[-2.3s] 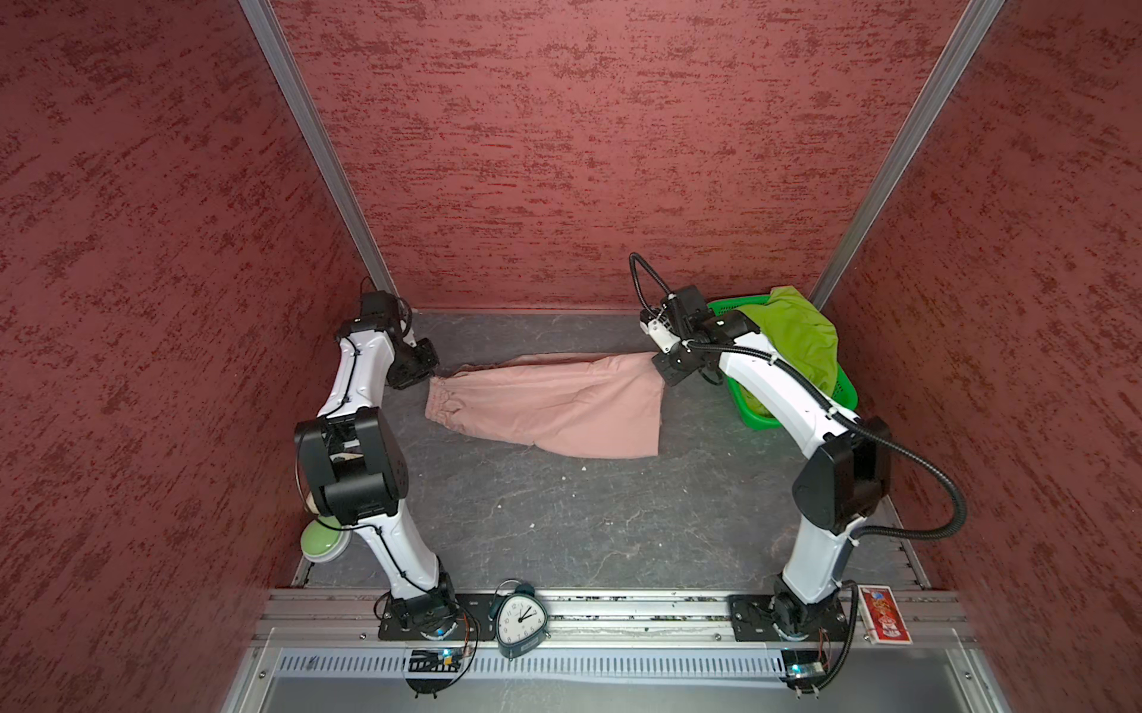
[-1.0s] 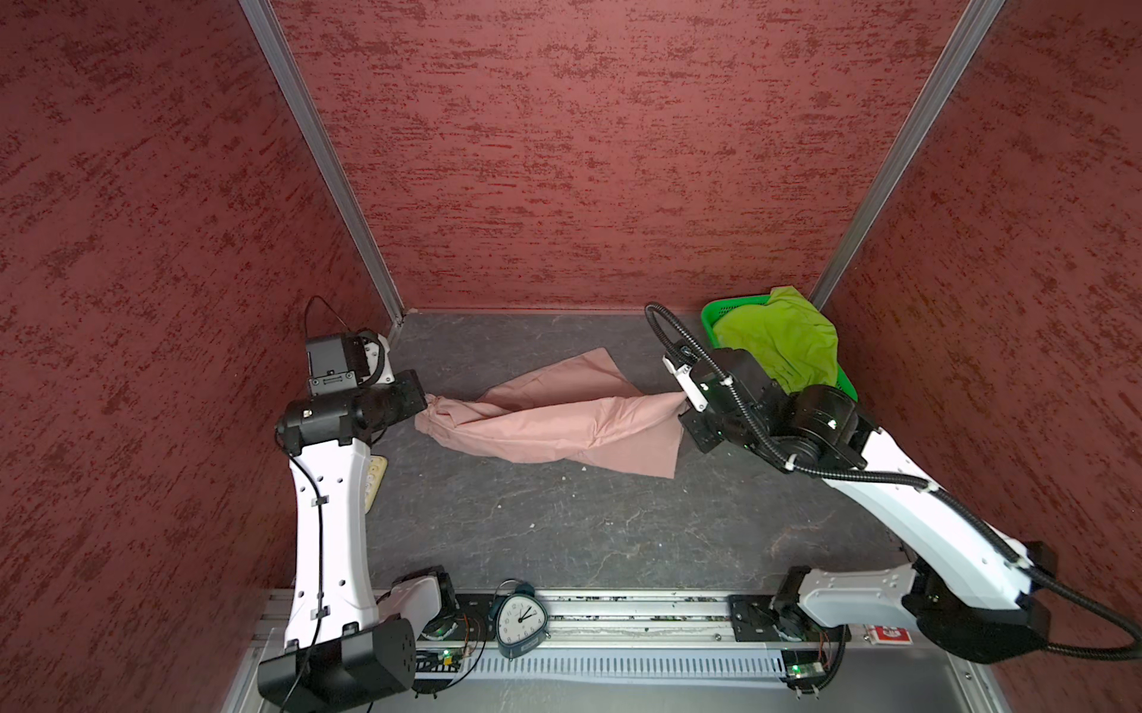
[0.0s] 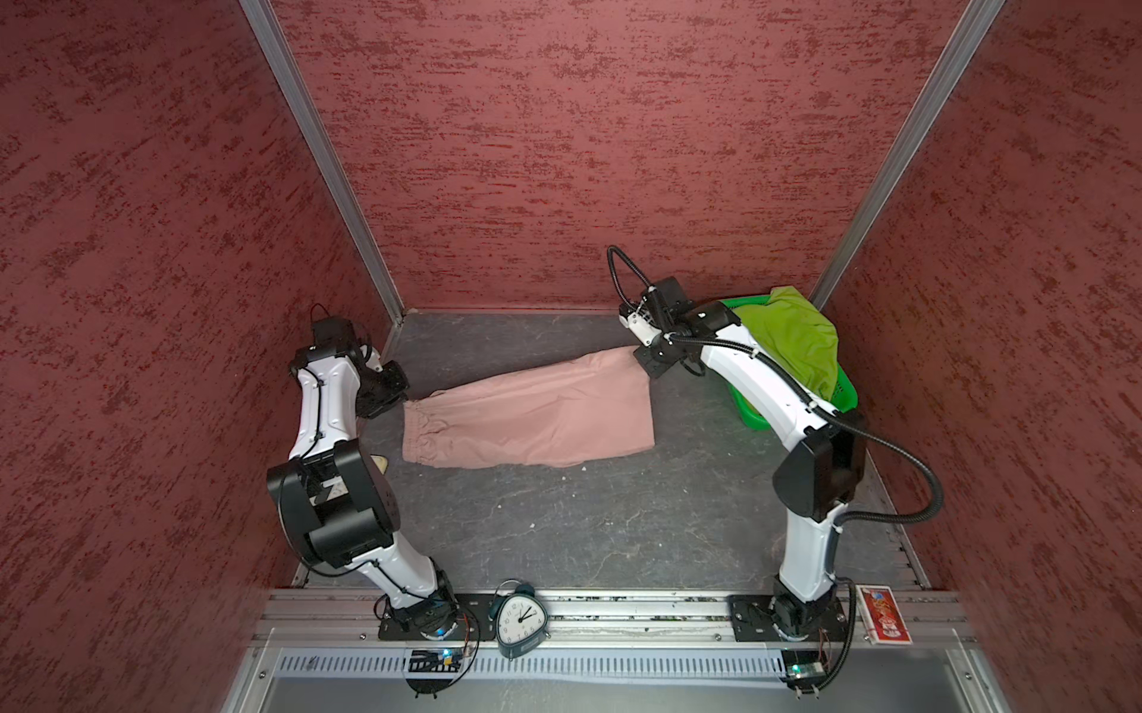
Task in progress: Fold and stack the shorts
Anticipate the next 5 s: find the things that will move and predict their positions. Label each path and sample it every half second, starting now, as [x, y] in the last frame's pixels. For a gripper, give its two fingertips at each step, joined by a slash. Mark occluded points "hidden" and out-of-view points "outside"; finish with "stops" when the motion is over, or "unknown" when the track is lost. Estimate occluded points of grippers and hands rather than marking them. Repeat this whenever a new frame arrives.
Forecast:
pink shorts: [541, 415] [530, 411] [526, 410] [526, 410] [525, 411] [548, 419] [562, 424] stops
robot's left gripper: [404, 399]/[405, 399] [390, 403]/[414, 385] [386, 392]/[420, 364] [409, 402]/[444, 375] [422, 404]/[457, 379] [502, 399]/[541, 393] [595, 428]/[626, 452] [622, 458]/[647, 497] [623, 462]/[646, 500] [624, 458]/[646, 490] [644, 442]/[656, 455]
robot's right gripper: [653, 357]/[653, 357] [624, 358]/[637, 348] [628, 396]/[656, 386] [622, 418]/[649, 415] [618, 419]/[621, 419] [651, 413]/[652, 413] [658, 432]/[659, 432] [653, 436]/[653, 437] [657, 435]/[657, 435] [663, 436]/[665, 437] [659, 445]/[668, 448]

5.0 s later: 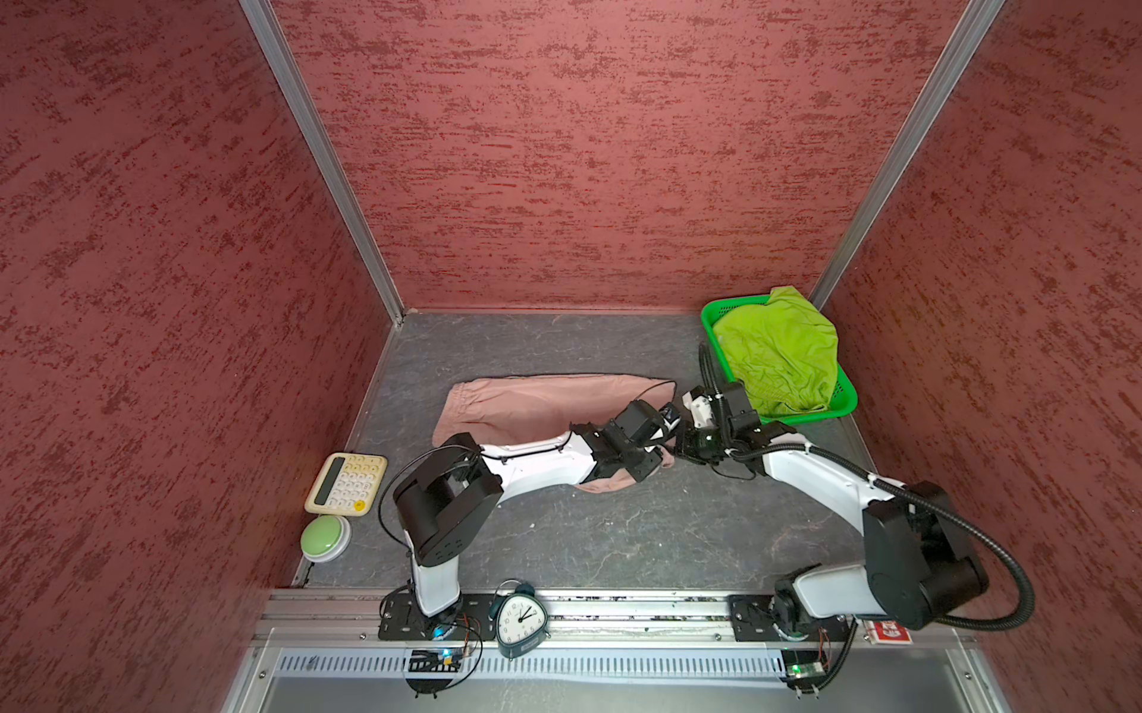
robot's left gripper: [644, 442]/[656, 455] [641, 439]/[656, 454] [645, 447]/[646, 447] [635, 426]/[635, 426] [628, 424]/[629, 424] [628, 423]/[628, 424] [654, 451]/[679, 476] [584, 368]/[626, 385] [500, 407]/[539, 404] [492, 401]/[530, 394] [461, 388]/[500, 375]
robot's right gripper: [659, 445]/[668, 448] [680, 464]/[699, 471] [677, 480]/[694, 489] [664, 448]/[677, 453] [678, 455]/[678, 455] [680, 475]/[702, 485] [699, 452]/[728, 465] [677, 446]/[688, 448] [657, 495]/[666, 496] [649, 474]/[667, 476] [606, 497]/[623, 492]

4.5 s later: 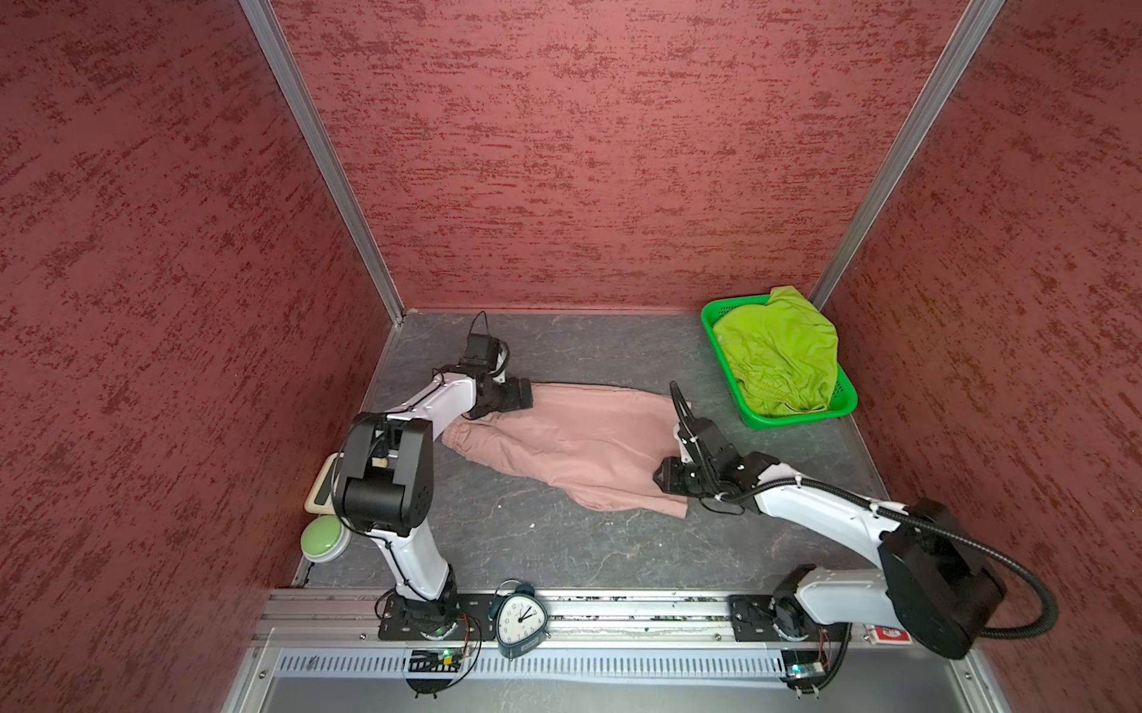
pink shorts: [578, 442] [576, 442] [608, 450] [616, 451] [611, 449] [610, 449] [610, 449] [613, 449] [625, 449] stops
robot's left gripper: [493, 405]/[531, 399] [461, 385]/[500, 372] [472, 421]/[509, 406] [481, 463]/[516, 443] [440, 401]/[479, 380] [367, 403]/[412, 374] [368, 417]/[410, 385] [366, 417]/[407, 384] [395, 419]/[427, 386] [460, 465]/[481, 430] [490, 463]/[508, 431]
robot's right gripper: [653, 478]/[670, 481] [606, 494]/[622, 489] [669, 489]/[687, 491] [653, 445]/[671, 447] [571, 446]/[598, 425] [503, 489]/[525, 448] [487, 500]/[502, 457] [496, 478]/[500, 466] [515, 468]/[516, 466] stops

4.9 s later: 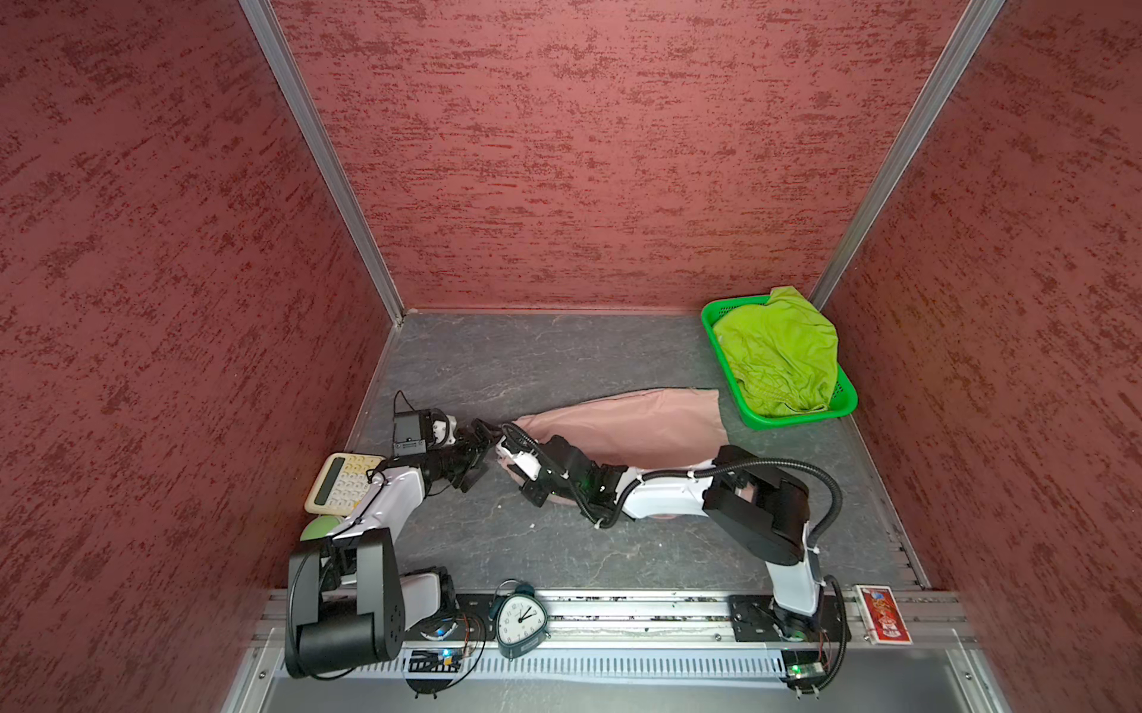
pink shorts: [625, 449] [611, 446] [597, 444] [584, 439] [572, 441] [565, 441] [562, 436] [558, 433] [556, 433] [550, 431] [536, 434]
robot's left gripper: [489, 466]/[507, 433] [503, 461]/[522, 433] [509, 435]/[511, 433] [493, 404]/[495, 403] [490, 396]/[492, 395] [486, 383]/[489, 382] [487, 373]/[490, 372] [491, 370]/[494, 369] [492, 376]/[495, 375] [497, 367]/[500, 367] [467, 360]/[471, 360]
robot's right gripper: [511, 466]/[512, 464] [506, 465]/[508, 463] [509, 475]/[525, 451] [583, 476]/[585, 474] [546, 504]/[552, 497] [564, 402]/[566, 401] [562, 393]/[565, 392] [555, 372]/[558, 371] [554, 379]/[569, 376] [633, 451]/[647, 449] [595, 477]/[606, 473]

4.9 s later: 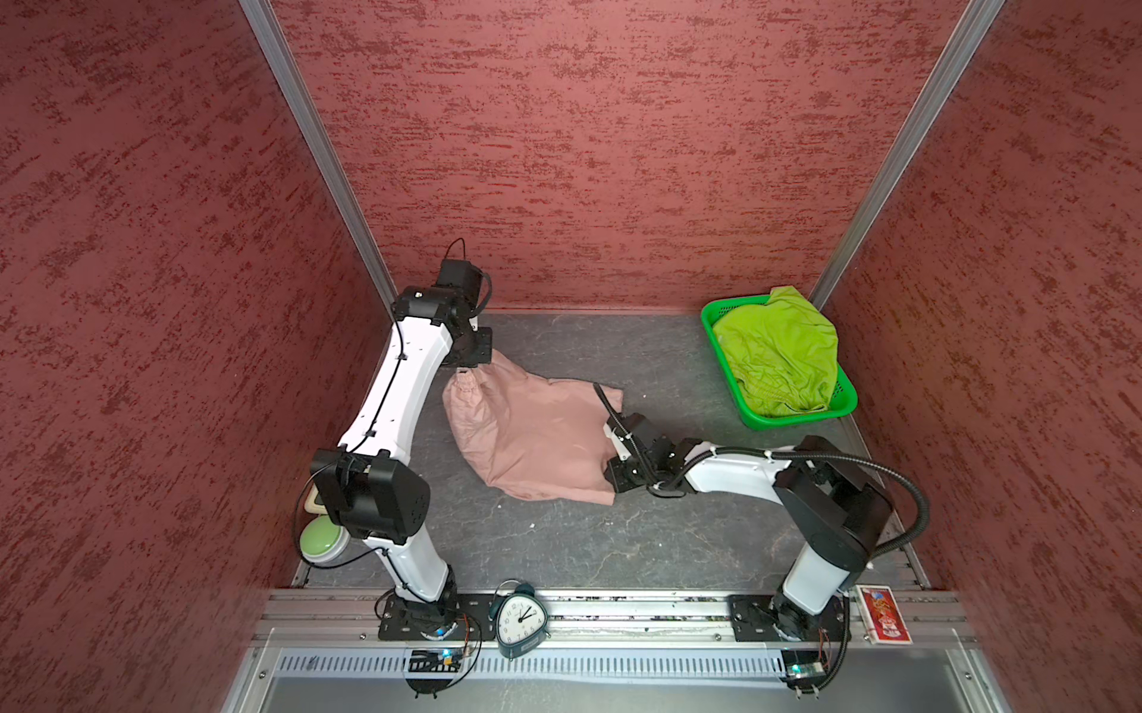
pink shorts: [532, 431] [549, 441] [566, 450] [561, 449] [562, 451] [575, 458] stops
robot's left gripper: [469, 360]/[472, 360] [506, 376]/[509, 376] [566, 404]/[568, 404] [570, 397]/[573, 397] [561, 391]/[564, 392] [584, 409]/[586, 410] [602, 422]/[643, 434] [510, 403]/[553, 402] [521, 429]/[560, 427] stops
robot's right gripper: [606, 477]/[613, 474] [603, 457]/[618, 454] [628, 465]/[641, 466] [604, 458]/[611, 458] [610, 467]/[624, 467] [641, 463]/[661, 464] [645, 450]/[668, 453] [595, 440]/[607, 438] [618, 460]/[634, 458] [613, 449]/[633, 448] [613, 441]/[614, 441]

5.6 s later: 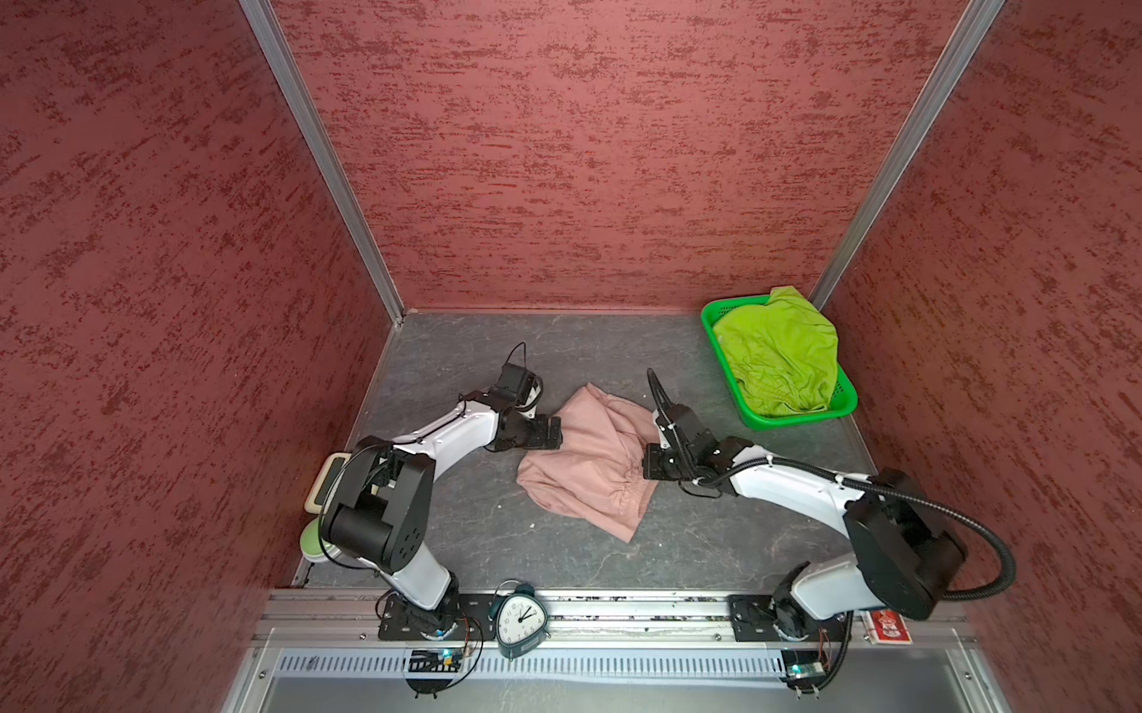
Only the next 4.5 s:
pink shorts: [592, 462] [597, 462] [591, 460] [566, 449] [536, 432] [527, 421] [497, 389] [465, 363] [449, 362] [448, 364]
robot's left gripper: [522, 442]/[561, 441] [537, 425]/[575, 427] [590, 461]/[607, 464] [532, 436]/[570, 436] [544, 395]/[586, 406] [550, 452]/[589, 469] [513, 419]/[551, 427] [482, 380]/[519, 388] [462, 376]/[499, 381] [483, 312]/[526, 313]
robot's right gripper: [644, 462]/[647, 462] [637, 440]/[652, 440] [642, 483]/[660, 484] [599, 444]/[614, 446] [612, 391]/[636, 393] [683, 415]/[713, 419] [681, 419]/[710, 423] [675, 417]/[703, 421] [702, 379]/[738, 386] [754, 333]/[793, 344]

